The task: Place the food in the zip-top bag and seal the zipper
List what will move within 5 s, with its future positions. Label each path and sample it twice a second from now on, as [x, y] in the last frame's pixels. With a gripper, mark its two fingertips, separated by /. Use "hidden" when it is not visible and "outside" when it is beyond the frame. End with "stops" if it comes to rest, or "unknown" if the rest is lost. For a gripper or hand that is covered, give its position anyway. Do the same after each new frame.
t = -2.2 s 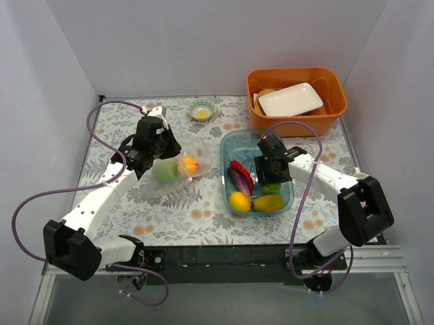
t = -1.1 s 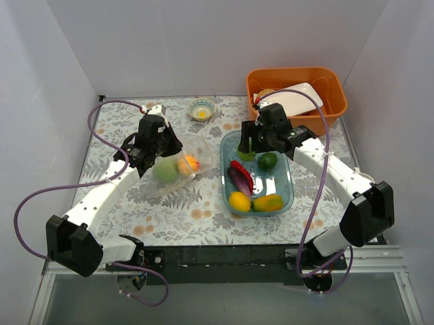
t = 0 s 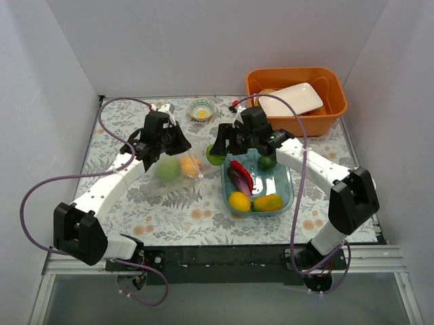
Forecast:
orange-red peach: [191, 167] [191, 166] [192, 165] [190, 162] [187, 160] stops
bumpy light green fruit: [216, 155] [200, 162] [184, 169] [166, 179] stops
yellow-green mango: [268, 203] [268, 203] [268, 203] [268, 203] [268, 203] [268, 203] [268, 203] [267, 202] [267, 193] [267, 179] [268, 180]
robot's left gripper: [190, 145]/[191, 145] [185, 142]/[186, 142] [178, 141]/[180, 141] [175, 141]/[176, 141] [160, 139]/[161, 138] [169, 140]/[170, 139] [172, 140]/[173, 139] stops
robot's right gripper: [210, 152]/[224, 151] [188, 161]/[199, 159] [184, 171]/[196, 167] [204, 153]/[222, 149] [237, 164]/[259, 162] [251, 180]/[273, 177] [256, 191]/[279, 191] [260, 204]/[283, 204] [255, 198]/[277, 200] [255, 182]/[277, 183] [258, 168]/[280, 166]

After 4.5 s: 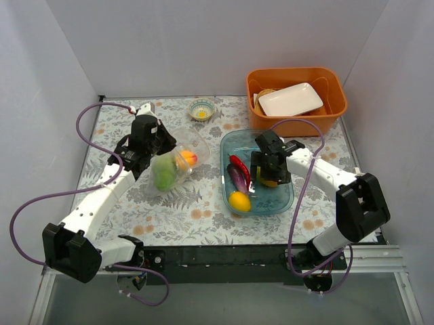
yellow-green mango: [267, 178] [268, 181] [269, 183] [270, 186] [271, 188] [271, 190] [266, 184] [245, 162] [214, 146] [196, 157] [184, 164]
robot's left gripper: [173, 140]/[174, 139] [173, 141]/[174, 140] [173, 142]/[175, 141] [174, 142]/[175, 141] [174, 142]/[175, 141] [174, 142]/[175, 142] [174, 142]/[176, 142] [177, 143]/[178, 142] [181, 145]/[182, 145] [180, 146]/[181, 146] [174, 142]/[176, 142]
robot's right gripper: [255, 181]/[277, 183] [258, 168]/[280, 165] [255, 175]/[275, 170] [255, 182]/[273, 177] [256, 186]/[276, 180] [261, 188]/[277, 183] [262, 186]/[274, 182] [239, 154]/[250, 153] [210, 140]/[219, 141] [189, 157]/[198, 156] [181, 161]/[192, 158]

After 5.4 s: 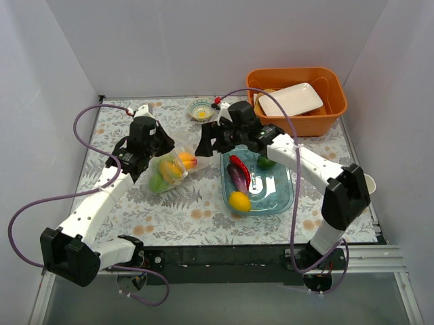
clear zip-top bag: [177, 162] [177, 162] [173, 158] [155, 146] [162, 160] [171, 175] [171, 175] [173, 173] [177, 172] stops
pale green cabbage: [162, 167] [162, 167] [160, 164] [144, 156] [148, 167] [153, 177] [154, 177] [156, 174] [159, 172] stops
orange-red peach: [186, 160] [186, 160] [182, 156] [163, 143] [170, 157] [178, 172] [179, 172] [181, 169] [184, 167] stops
bumpy light green fruit: [159, 183] [159, 183] [159, 180] [141, 166] [147, 183] [154, 199] [155, 199] [158, 196] [160, 194] stops
yellow-green mango: [170, 171] [170, 170] [168, 167] [152, 156] [158, 171] [167, 185] [167, 185] [170, 183] [174, 181] stops
yellow lemon: [239, 201] [239, 201] [239, 201] [239, 201] [239, 201] [239, 201] [239, 201] [240, 201] [241, 202] [241, 199] [240, 190]
robot's left gripper: [171, 141]/[173, 140] [170, 140]/[171, 140] [166, 140]/[167, 139] [140, 125]/[142, 124] [159, 152]/[160, 152] [165, 150]/[166, 149] [169, 147]/[170, 147] [177, 146]/[178, 146] [181, 145]/[182, 145] stops
robot's right gripper: [195, 153]/[211, 148] [205, 161]/[215, 160] [198, 149]/[198, 149] [172, 147]/[172, 147] [201, 170]/[201, 170] [207, 159]/[221, 155] [235, 199]/[250, 193] [234, 202]/[249, 196] [234, 204]/[246, 199] [233, 200]/[245, 194] [234, 191]/[247, 187]

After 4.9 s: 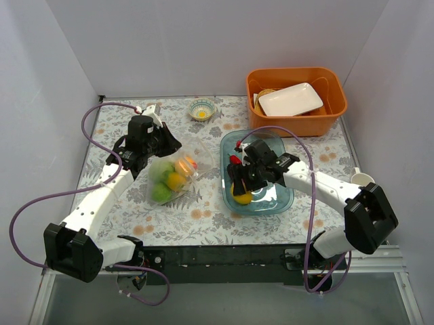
yellow lemon: [241, 194] [226, 163] [211, 158] [198, 162] [183, 163] [178, 163] [175, 163] stops
robot's right gripper: [234, 193]/[247, 189] [219, 163]/[232, 161] [206, 156]/[218, 155] [193, 160]/[204, 160] [177, 161]/[188, 160] [172, 159]/[183, 158] [175, 159]/[191, 156] [203, 146]/[223, 145] [260, 153]/[282, 158] [260, 156]/[280, 163] [255, 155]/[272, 160]

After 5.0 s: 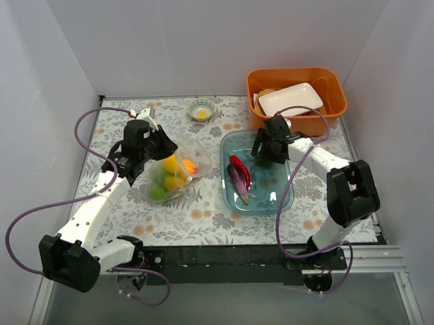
dark green lime: [264, 158] [264, 156] [264, 156] [262, 156] [258, 154] [250, 152] [224, 149] [203, 160] [197, 166] [199, 167] [202, 168]
robot's right gripper: [255, 154]/[272, 160] [256, 158]/[273, 163] [255, 151]/[273, 158] [257, 153]/[271, 158] [256, 155]/[270, 158] [247, 152]/[260, 155] [217, 150]/[228, 149] [195, 160]/[205, 158] [192, 169]/[203, 165] [197, 169]/[211, 163] [211, 160]/[222, 157]

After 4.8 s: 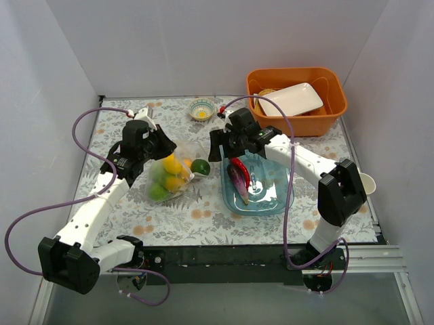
clear zip-top bag: [177, 171] [180, 173] [182, 174] [182, 174] [183, 172] [185, 169] [186, 167] [185, 167] [189, 163] [193, 163] [196, 162]
pale green cabbage: [160, 171] [162, 171] [163, 171] [163, 171] [163, 170] [165, 170] [167, 170] [169, 173] [196, 164] [209, 164] [212, 164]
orange-red peach: [186, 168] [187, 169] [188, 170] [188, 170] [188, 168] [189, 163] [190, 160] [190, 158] [188, 156] [187, 154] [187, 152]
bumpy light green fruit: [158, 192] [160, 192] [161, 192] [161, 192] [163, 192] [167, 190] [171, 190] [174, 192] [200, 183] [214, 179] [216, 178]
yellow-green mango: [173, 182] [176, 184] [177, 186] [178, 186] [179, 185] [181, 181] [183, 178] [183, 177] [196, 174] [204, 173] [205, 172]
yellow lemon: [172, 164] [175, 165] [175, 166] [176, 167] [176, 166] [177, 163] [177, 161] [176, 162] [192, 159] [202, 160] [203, 160]
dark green lime: [200, 167] [205, 170] [207, 171] [207, 171] [207, 169] [207, 163] [206, 158] [205, 155] [187, 165] [183, 172] [185, 171]
robot's left gripper: [173, 145]/[175, 144] [171, 143]/[173, 142] [171, 143]/[182, 140] [189, 147]/[204, 147] [184, 155]/[199, 155] [191, 157]/[192, 157] [174, 141]/[175, 141] [171, 143]/[172, 143] [156, 138]/[159, 137] [150, 139]/[162, 134] [148, 174]/[162, 166]
robot's right gripper: [209, 160]/[223, 156] [210, 164]/[218, 163] [214, 165]/[222, 164] [232, 146]/[245, 146] [236, 147]/[249, 148] [234, 148]/[247, 149] [218, 157]/[229, 157] [216, 154]/[216, 154] [182, 137]/[182, 137] [190, 147]/[190, 147] [198, 144]/[198, 144]

